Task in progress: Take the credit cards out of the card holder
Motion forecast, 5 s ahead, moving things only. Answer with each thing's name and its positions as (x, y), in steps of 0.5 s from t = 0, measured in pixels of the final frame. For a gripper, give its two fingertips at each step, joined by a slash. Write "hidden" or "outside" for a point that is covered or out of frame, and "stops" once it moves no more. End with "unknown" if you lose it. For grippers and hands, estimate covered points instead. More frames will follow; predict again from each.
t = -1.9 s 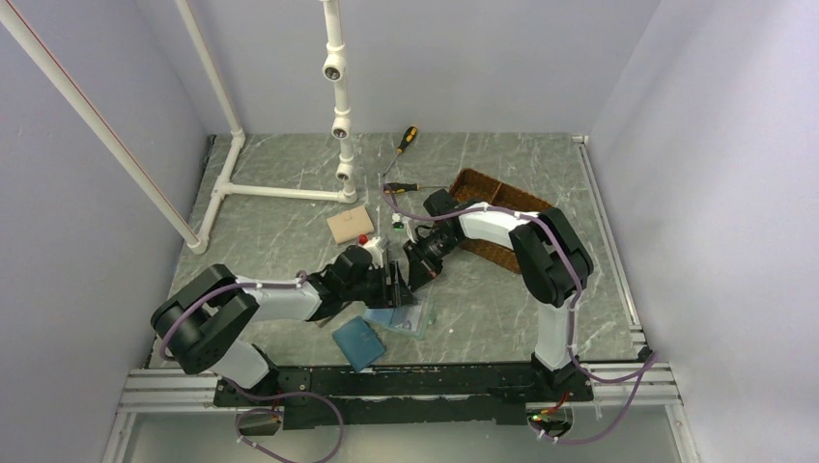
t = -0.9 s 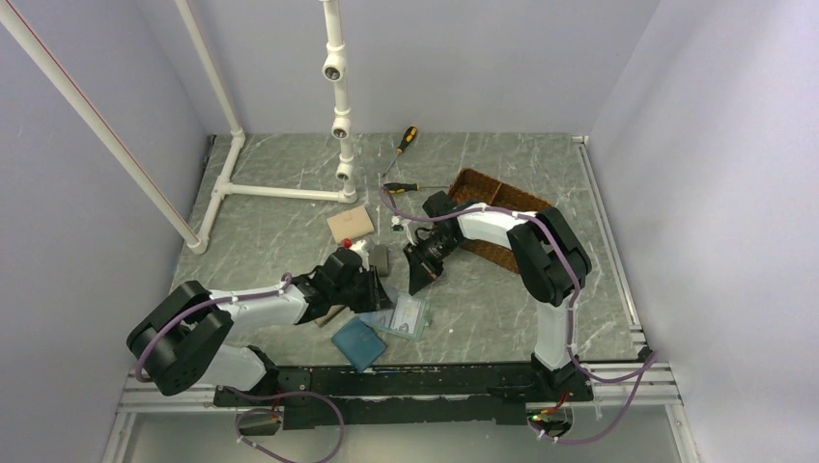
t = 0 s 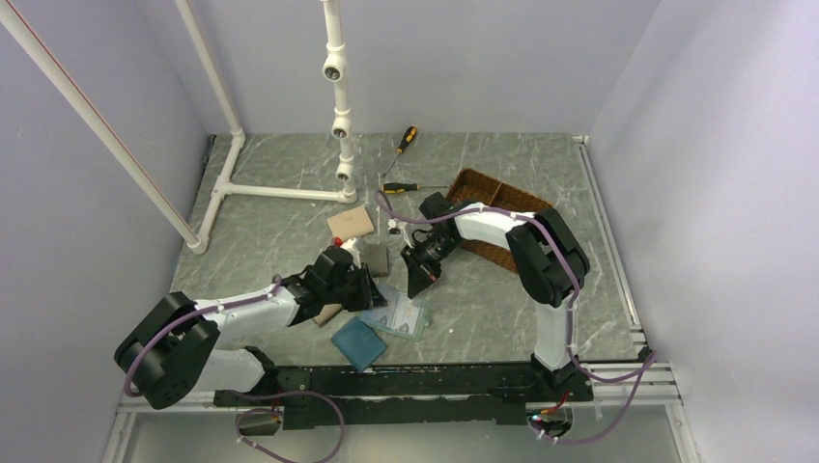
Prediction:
light green card holder: (392, 311) (388, 307) (387, 295) (384, 285) (386, 279) (386, 282) (386, 283) (383, 286) (369, 301) (384, 300) (405, 296)
silver credit card: (406, 313) (402, 310) (400, 298) (397, 288) (399, 282) (398, 283) (397, 283) (398, 284) (413, 277) (447, 237) (481, 220)
silver credit card: hidden hidden hidden hidden hidden hidden hidden hidden (383, 300) (399, 299) (420, 293)
robot's left gripper: (382, 302)/(385, 302) (380, 298)/(380, 298) (381, 287)/(381, 287) (381, 281)/(381, 281) (383, 276)/(383, 276) (376, 283)/(380, 282) (380, 288)/(383, 287) (375, 289)/(375, 289) (366, 299)/(366, 299) (394, 293)/(394, 293) (414, 290)/(414, 290)
robot's right gripper: (409, 297)/(409, 297) (403, 300)/(404, 299) (398, 299)/(398, 297) (395, 295)/(395, 292) (393, 290)/(393, 290) (397, 292)/(397, 292) (400, 294)/(400, 294) (401, 294)/(401, 294) (421, 284)/(421, 284) (453, 247)/(453, 247) (488, 229)/(488, 229)

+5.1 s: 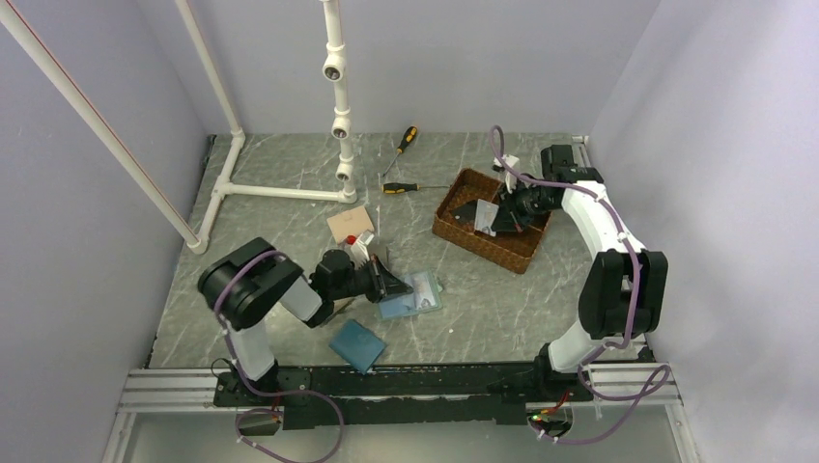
silver credit card: (486, 217) (498, 221) (504, 232) (501, 239) (500, 242) (500, 242) (500, 242) (500, 242) (500, 242) hidden hidden
robot's left gripper: (412, 289)/(412, 289) (399, 302)/(399, 302) (382, 300)/(387, 299) (367, 300)/(380, 297) (359, 294)/(382, 289) (360, 297)/(381, 290) (356, 304)/(380, 295) (341, 311)/(369, 303) (351, 302)/(377, 297) (388, 273)/(408, 273) (397, 285)/(408, 283)
robot's right gripper: (492, 228)/(492, 228) (506, 232)/(506, 232) (514, 245)/(514, 245) (521, 241)/(525, 238) (504, 238)/(509, 231) (493, 254)/(502, 238) (491, 266)/(500, 246) (493, 266)/(502, 248) (493, 265)/(503, 245) (459, 284)/(462, 270) (431, 282)/(431, 281)

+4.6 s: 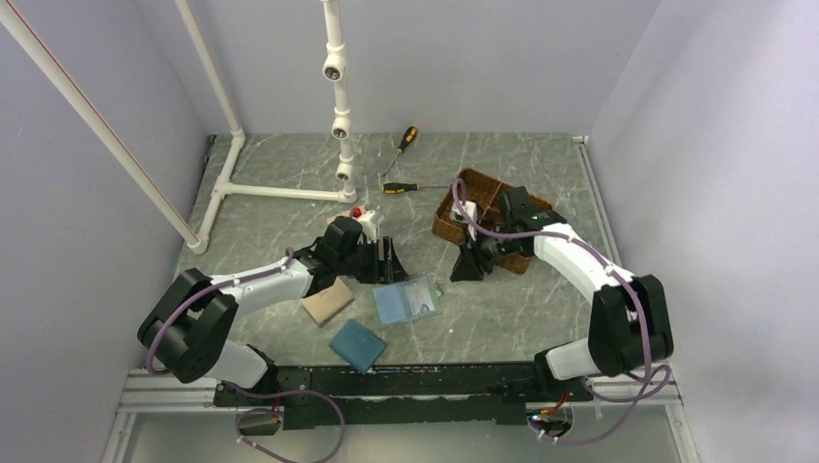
silver credit card: (422, 298) (421, 298) (421, 299) (419, 301) (416, 301) (413, 302) (410, 303) (408, 303) (408, 303) (402, 303) (386, 303)
robot's left gripper: (389, 276)/(408, 277) (398, 286)/(408, 284) (401, 292)/(411, 289) (403, 294)/(413, 290) (403, 294)/(406, 293) (402, 295)/(402, 295) (397, 299)/(397, 299) (394, 300)/(399, 297) (398, 299)/(401, 296) (391, 295)/(391, 295) (378, 293)/(378, 293)
robot's right gripper: (451, 278)/(453, 270) (427, 285)/(427, 284) (427, 288)/(428, 288) (425, 290)/(425, 290) (422, 294)/(422, 293) (422, 295)/(422, 295) (421, 296)/(421, 296) (421, 296)/(421, 296) (421, 296)/(421, 296) (423, 295)/(423, 294) (427, 291)/(429, 289)

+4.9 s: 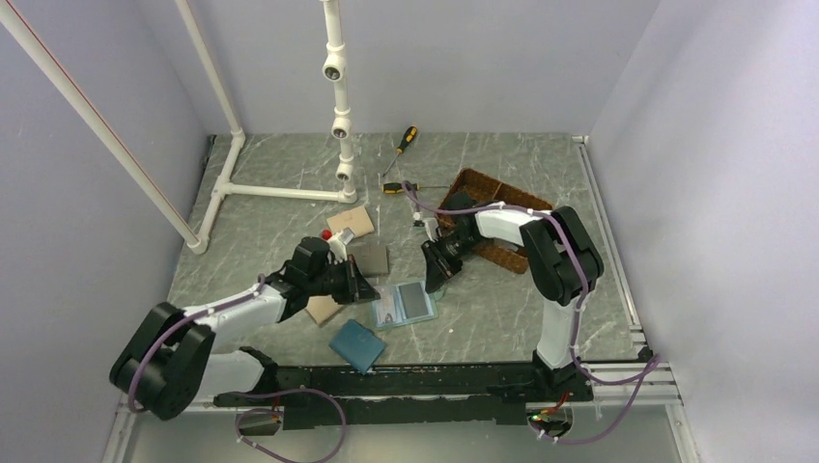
silver credit card: (385, 304) (393, 289) (408, 279) (421, 281) (445, 266) (468, 251) (476, 248) (482, 248) (487, 248) (505, 226) (509, 230)
robot's left gripper: (378, 295)/(378, 295) (385, 281)/(385, 281) (401, 272)/(401, 272) (416, 272)/(416, 272) (372, 264)/(396, 271) (339, 281)/(366, 285) (326, 293)/(351, 295) (320, 291)/(349, 294) (330, 273)/(362, 281) (333, 270)/(365, 278) (333, 266)/(364, 274)
robot's right gripper: (426, 291)/(428, 290) (432, 288)/(431, 278) (434, 284)/(432, 273) (427, 277)/(427, 277) (452, 258)/(452, 258) (472, 249)/(472, 249) (481, 245)/(481, 245) (485, 246)/(485, 246) (491, 248)/(491, 248) (507, 225)/(507, 225) (511, 226)/(511, 226)

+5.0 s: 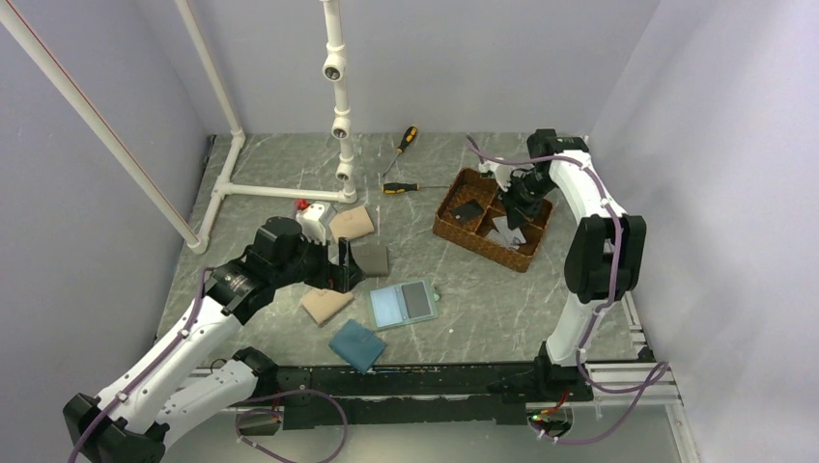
robot's left gripper: (333, 266)/(364, 274) (335, 267)/(366, 275) (347, 268)/(376, 275) (356, 274)/(382, 274) (357, 278)/(383, 275) (361, 280)/(386, 277) (367, 279)/(390, 277) (376, 283)/(391, 280) (386, 284)/(396, 281) stops
robot's right gripper: (510, 228)/(510, 228) (507, 236)/(511, 230) (491, 234)/(499, 223) (471, 254)/(475, 237) (455, 272)/(455, 253) (444, 290)/(441, 272) (437, 298)/(433, 280) (422, 301)/(422, 296) (423, 294)/(424, 292) stops

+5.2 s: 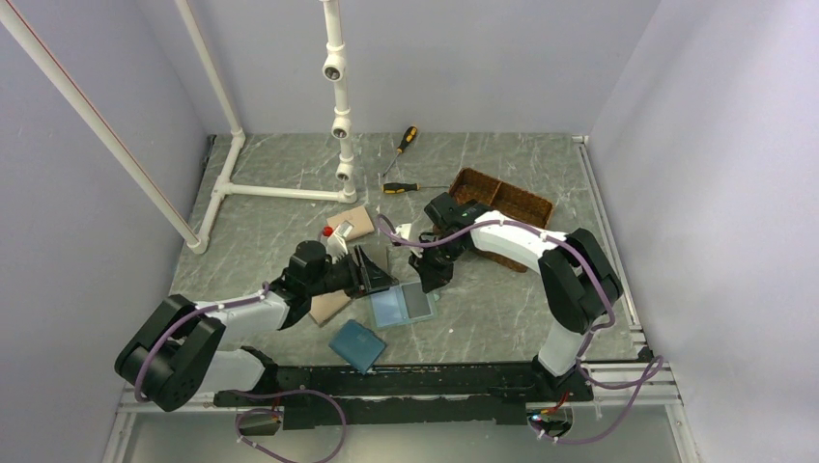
robot's left gripper: (389, 286)/(397, 281) (389, 287)/(398, 282) (394, 289)/(403, 285) (401, 289)/(410, 285) (399, 293)/(410, 288) (398, 297)/(408, 292) (400, 297)/(408, 294) (403, 295)/(403, 295) stops

